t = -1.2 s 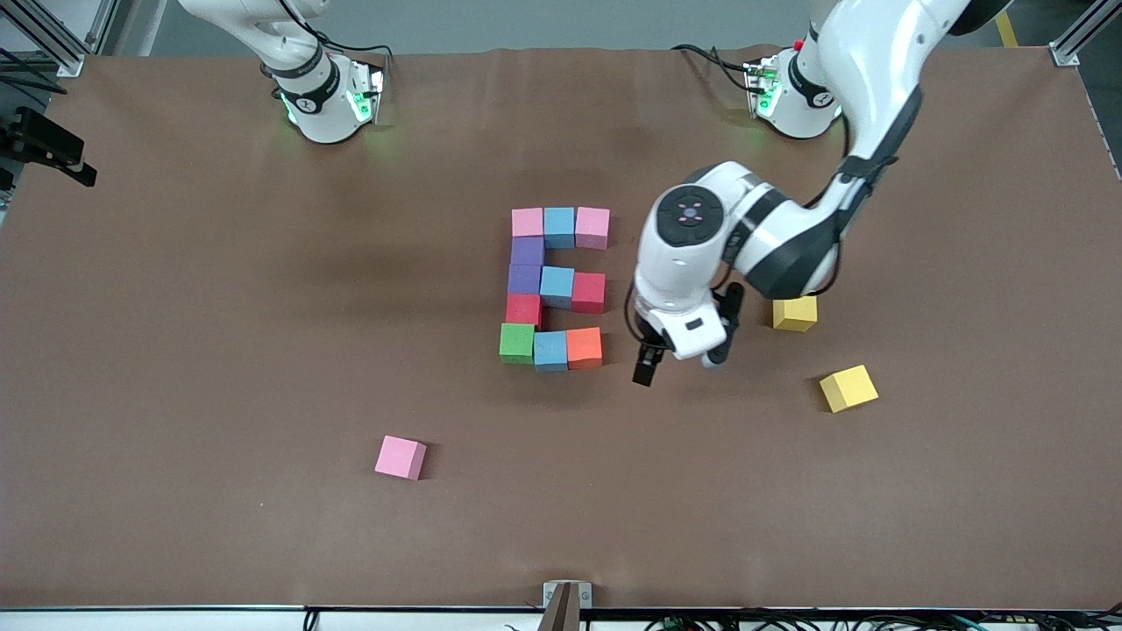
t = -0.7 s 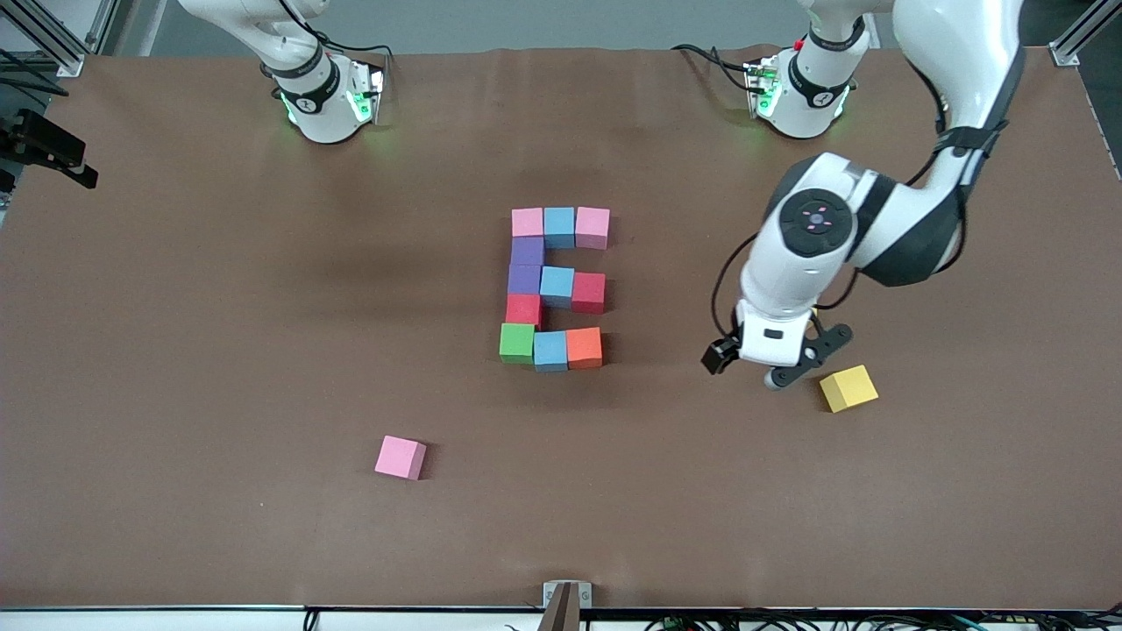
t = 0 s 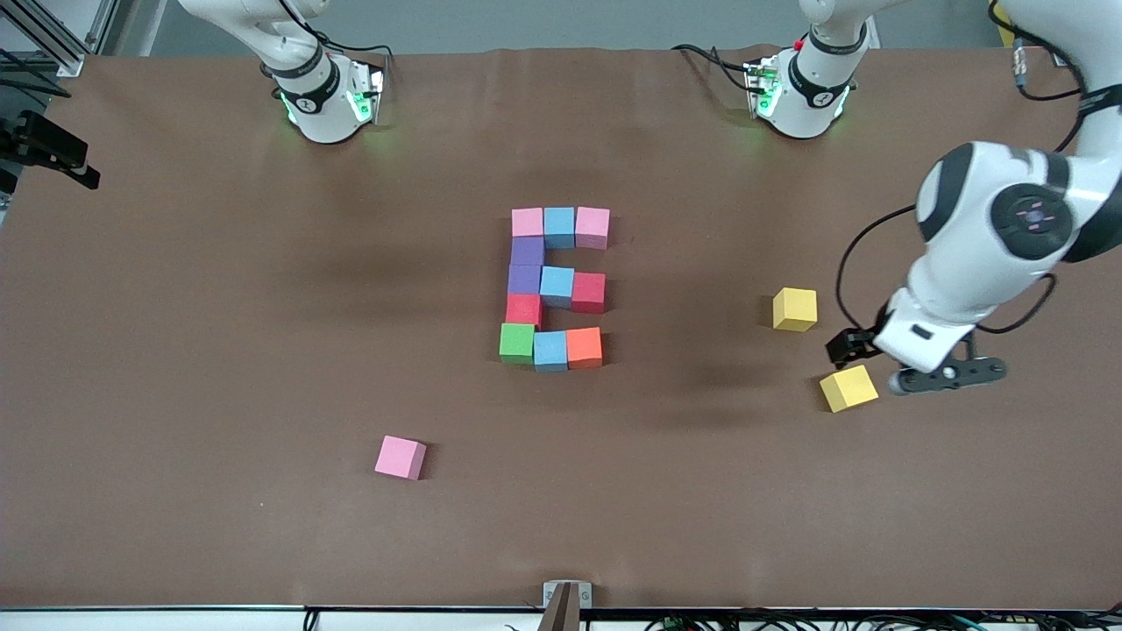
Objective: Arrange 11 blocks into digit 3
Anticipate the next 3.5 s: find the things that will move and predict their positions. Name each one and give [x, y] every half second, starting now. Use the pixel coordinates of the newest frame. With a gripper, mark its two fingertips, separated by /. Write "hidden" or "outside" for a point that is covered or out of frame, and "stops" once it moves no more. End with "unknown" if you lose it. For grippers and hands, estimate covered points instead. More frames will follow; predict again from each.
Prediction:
robot's left gripper: [842, 365]/[900, 356] [943, 339]/[1010, 335] [1006, 295]/[1078, 290] [1006, 274]/[1082, 268] [1006, 274]/[1082, 267] stops

